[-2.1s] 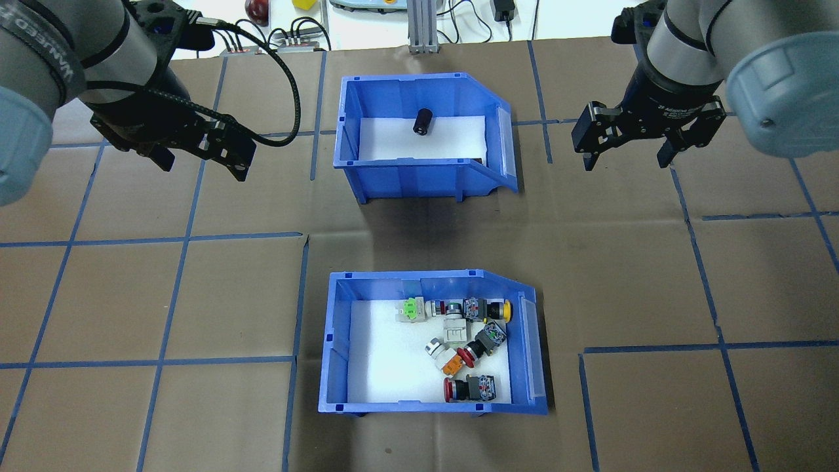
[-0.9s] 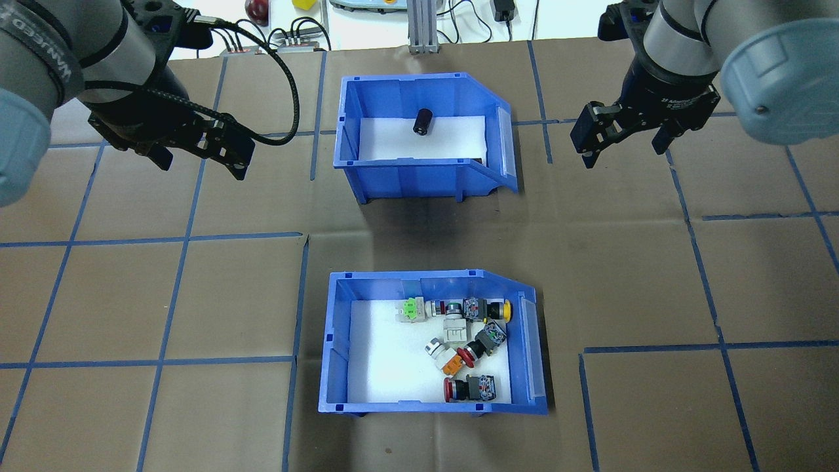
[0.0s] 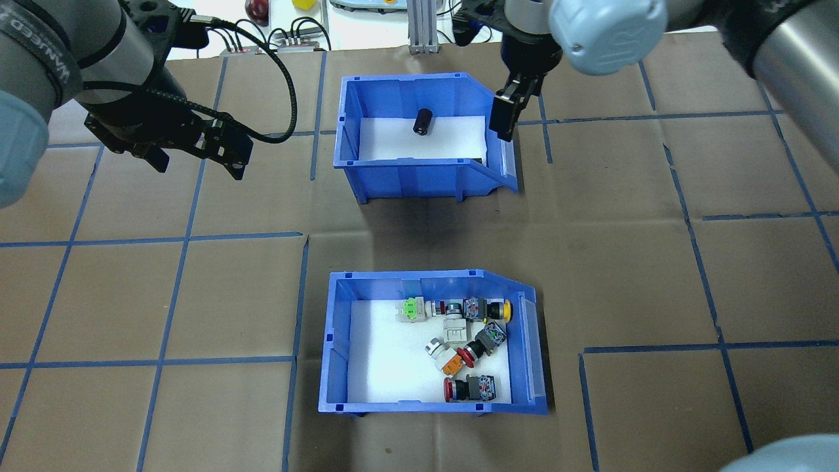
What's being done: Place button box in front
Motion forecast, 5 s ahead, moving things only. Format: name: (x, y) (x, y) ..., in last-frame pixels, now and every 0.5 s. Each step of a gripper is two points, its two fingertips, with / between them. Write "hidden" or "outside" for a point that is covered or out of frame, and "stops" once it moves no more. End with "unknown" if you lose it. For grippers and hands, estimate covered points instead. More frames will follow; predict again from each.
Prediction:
blue bin with push buttons: (433, 342) (433, 342) (433, 342) (433, 342) (433, 342) (433, 342) (433, 342) (434, 338) (445, 304) (445, 228) (440, 138)
blue bin with black capacitors: (425, 136) (425, 136) (425, 136) (425, 136) (425, 134) (431, 122) (467, 92) (542, 58) (608, 45) (653, 79) (691, 130)
robot's left gripper: (169, 167)/(240, 174) (176, 209)/(247, 184) (213, 312)/(258, 253) (285, 399)/(304, 329) (347, 404)/(362, 338) (393, 411)/(401, 348) (412, 417)/(417, 369) (416, 397)/(416, 396) (427, 366)/(427, 366) (403, 287)/(403, 286) (422, 189)/(422, 188)
robot's right gripper: (506, 136)/(533, 94) (430, 146)/(439, 102) (396, 168)/(401, 126) (397, 182)/(401, 147) (408, 169)/(409, 164) (412, 154)/(412, 151) (452, 122)/(452, 119) (527, 87)/(527, 84) (597, 73)/(597, 70) (655, 95)/(654, 91) (694, 162)/(693, 159)

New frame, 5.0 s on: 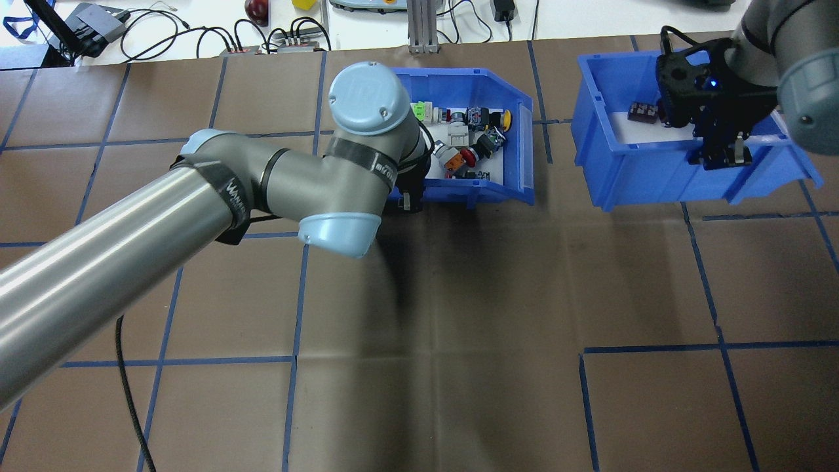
blue bin with push buttons: (440, 138) (437, 116) (433, 126) (431, 130) (427, 136) stops
blue bin with black capacitors: (691, 130) (697, 163) (697, 167) (695, 176) (691, 192) (682, 220) (664, 257) (633, 271) (594, 271) (545, 271) (499, 277)
robot's left gripper: (422, 189)/(422, 188) (423, 162)/(423, 161) (421, 172)/(421, 171) (417, 173)/(418, 169) (416, 183)/(416, 172) (413, 196)/(413, 162) (394, 188)/(399, 152) (284, 199)/(327, 157) (198, 194)/(270, 182) (176, 200)/(248, 204) (170, 215)/(244, 217)
robot's right gripper: (694, 162)/(693, 159) (705, 201)/(703, 197) (704, 205)/(703, 200) (702, 213)/(700, 209) (699, 233)/(698, 229) (695, 264)/(693, 259) (676, 312)/(676, 307) (637, 332)/(636, 326) (595, 329)/(595, 324) (536, 328)/(535, 322) (485, 332)/(485, 326)

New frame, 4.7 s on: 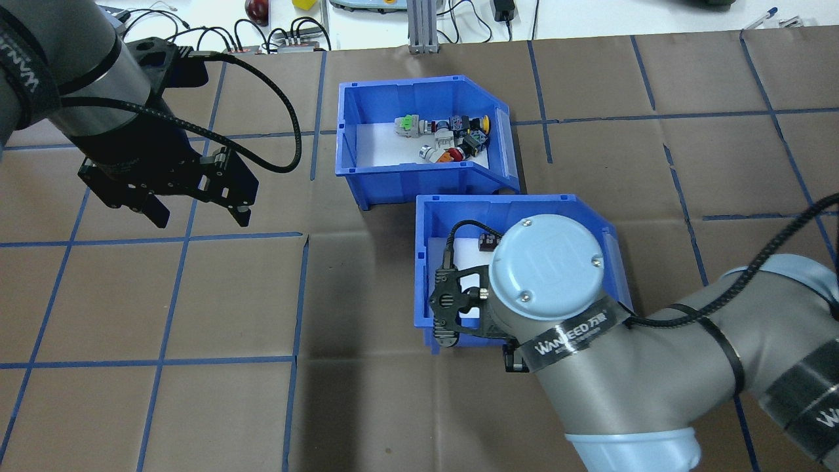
blue bin with black capacitors: (520, 273) (487, 281) (475, 292) (476, 294) (477, 303) stops
robot's left gripper: (168, 220)/(244, 221) (171, 205)/(244, 212) (181, 198)/(250, 207) (182, 196)/(251, 205) (182, 198)/(251, 207) (183, 199)/(251, 209) stops
robot's right gripper: (509, 330)/(509, 324) (475, 337)/(475, 332) (460, 348)/(460, 342) (463, 374)/(461, 316) (463, 371)/(462, 308) (478, 357)/(481, 290) (519, 282)/(539, 221) (559, 224)/(590, 172) (560, 166)/(614, 136) (569, 115)/(635, 103) (583, 132)/(651, 126)

